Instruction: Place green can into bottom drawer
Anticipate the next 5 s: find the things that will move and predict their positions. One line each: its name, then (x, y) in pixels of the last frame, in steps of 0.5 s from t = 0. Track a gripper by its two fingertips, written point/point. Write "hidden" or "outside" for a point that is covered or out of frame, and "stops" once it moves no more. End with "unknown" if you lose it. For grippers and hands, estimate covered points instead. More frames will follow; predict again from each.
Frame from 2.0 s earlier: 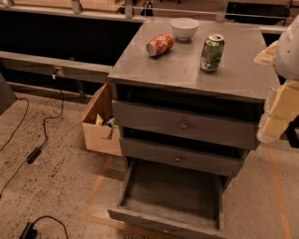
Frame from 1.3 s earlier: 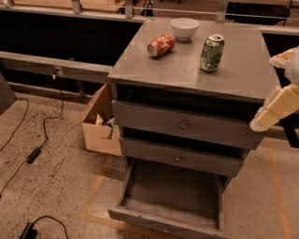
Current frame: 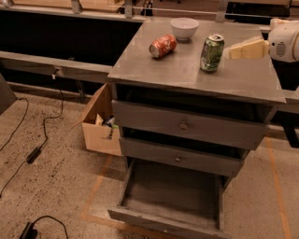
green soda can: (212, 53) (212, 53) (212, 53) (212, 53) (212, 53) (212, 53) (214, 50) (221, 55) (229, 63) (228, 70) (220, 95)
robot gripper: (224, 53)/(272, 22) (217, 48)/(263, 23) (210, 43)/(255, 25) (203, 50)/(247, 34) (199, 51)/(231, 40) (197, 50)/(219, 43) (200, 47)/(221, 40) (208, 52)/(229, 43) (215, 61)/(237, 50) (214, 67)/(236, 56) (206, 93)/(228, 81)

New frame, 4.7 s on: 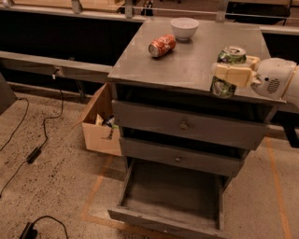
green soda can: (228, 72) (213, 104) (192, 128) (181, 147) (176, 156) (171, 172) (164, 192) (159, 198) (158, 197) (157, 195) (154, 192)
robot gripper: (214, 69)/(236, 58) (199, 103)/(219, 89) (178, 132)/(195, 113) (168, 151)/(183, 132) (164, 160)/(178, 141) (159, 177)/(172, 158) (153, 198)/(163, 180) (149, 204)/(158, 186) (149, 203)/(156, 187) (149, 201)/(156, 186) (146, 198)/(153, 183)

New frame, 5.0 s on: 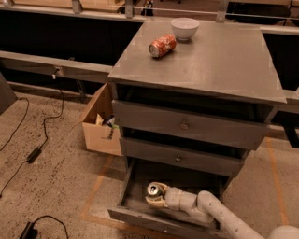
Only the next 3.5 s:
green soda can: (154, 192) (153, 188) (151, 186) (150, 187) (144, 189) (140, 192) (143, 193) (143, 191)
robot gripper: (146, 198)/(153, 183) (145, 194)/(152, 180) (144, 192)/(151, 178) (143, 193)/(150, 179) (142, 200)/(150, 177) (144, 204)/(152, 175) (146, 198)/(153, 176) (152, 193)/(156, 182)

